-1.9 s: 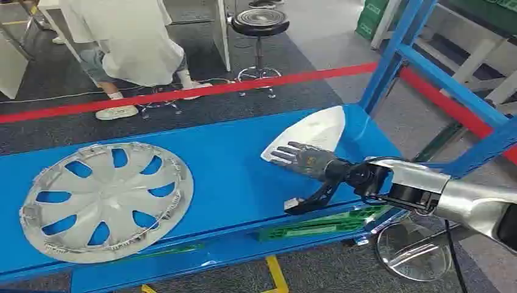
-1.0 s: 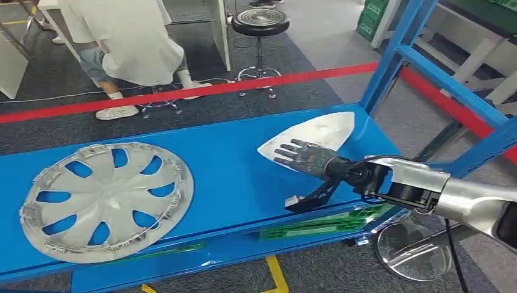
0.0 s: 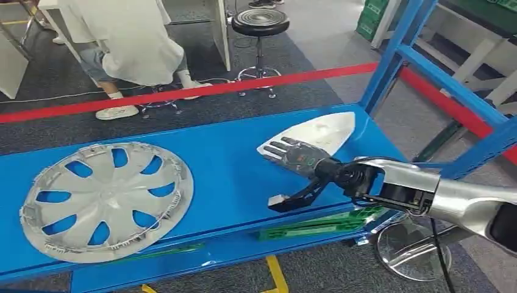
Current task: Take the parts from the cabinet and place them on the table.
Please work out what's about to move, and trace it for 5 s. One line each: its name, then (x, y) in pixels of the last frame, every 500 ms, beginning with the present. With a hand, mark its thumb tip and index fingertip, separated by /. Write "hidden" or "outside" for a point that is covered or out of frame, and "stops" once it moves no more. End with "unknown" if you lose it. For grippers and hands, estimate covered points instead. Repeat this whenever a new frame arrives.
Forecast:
right robot hand: (277, 164)/(263, 155) (279, 156)/(263, 133) (280, 147)/(263, 110) (283, 137)/(276, 97) (286, 126)/(293, 86) (278, 121)/(294, 79) (263, 127)/(269, 89) (240, 152)/(253, 112) (234, 164)/(248, 124) (247, 166)/(261, 125) (260, 167)/(274, 127)

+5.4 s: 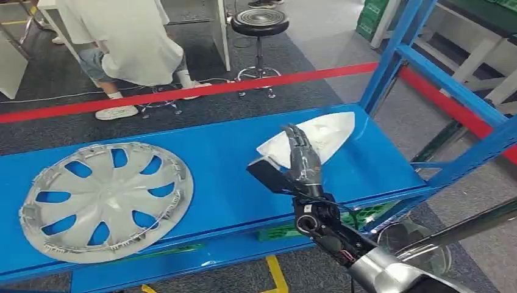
right robot hand: (271, 168)/(284, 128) (280, 162)/(298, 122) (290, 155)/(312, 115) (300, 148)/(326, 109) (301, 147)/(328, 112) (284, 146)/(315, 112) (271, 143)/(300, 110) (264, 144)/(289, 109) (257, 149)/(278, 114) (251, 155)/(270, 121) (248, 161)/(265, 129)

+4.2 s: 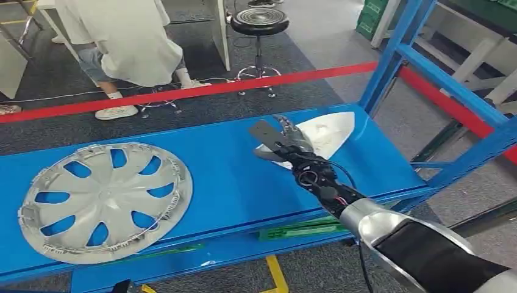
white mirror cover: (309, 141) (306, 138) (303, 135) (303, 135) (304, 135) (306, 135) (303, 136) (301, 135) (298, 141) stops
right robot hand: (254, 151)/(274, 117) (250, 157)/(268, 124) (246, 163)/(262, 132) (249, 165)/(262, 134) (255, 165)/(264, 132) (277, 161)/(274, 127) (297, 163)/(280, 130) (298, 169)/(278, 136) (295, 161)/(282, 142) (292, 162)/(282, 146) (295, 165)/(281, 147)

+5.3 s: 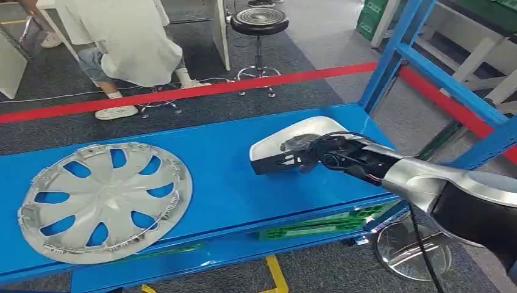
white mirror cover: (301, 141) (296, 145) (296, 143) (296, 142) (296, 141) (296, 141) (296, 140) (295, 140) (286, 134) (178, 143) (93, 172)
right robot hand: (301, 171)/(280, 147) (305, 174)/(276, 144) (305, 175)/(277, 144) (305, 176)/(277, 145) (321, 170)/(291, 142) (328, 167)/(301, 143) (330, 163)/(307, 143) (326, 157)/(308, 143) (308, 150)/(298, 137) (207, 165)/(206, 145) (128, 196)/(131, 168)

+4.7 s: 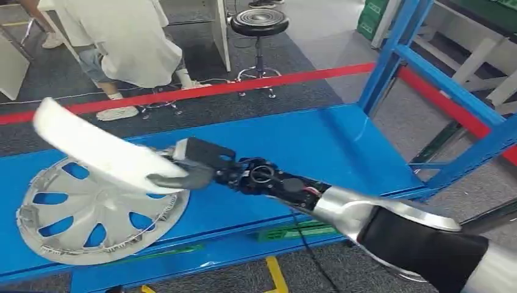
white mirror cover: (109, 151) (82, 186) (55, 221) (47, 231) (47, 231) (47, 230) (51, 209) (58, 188) (65, 172) (68, 166) (71, 164)
right robot hand: (147, 177)/(150, 153) (115, 208)/(119, 178) (82, 238)/(87, 204) (77, 248)/(83, 211) (79, 250)/(85, 213) (80, 249)/(87, 213) (88, 236)/(100, 203) (97, 224)/(114, 193) (106, 215)/(125, 185) (110, 211)/(132, 182) (114, 208)/(138, 180)

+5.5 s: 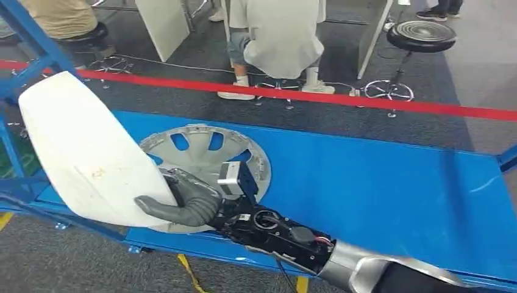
white mirror cover: (93, 154) (95, 149) (116, 139) (130, 132) (145, 129) (168, 129) (178, 126) (175, 124) (177, 123) (182, 123) (187, 124)
right robot hand: (135, 199)/(158, 172) (136, 195)/(160, 169) (152, 187)/(176, 164) (163, 181)/(188, 158) (174, 177)/(200, 158) (192, 174)/(217, 156) (202, 171)/(227, 153) (201, 171)/(226, 153) (204, 171)/(228, 153) (209, 171)/(233, 152) (213, 170)/(238, 151)

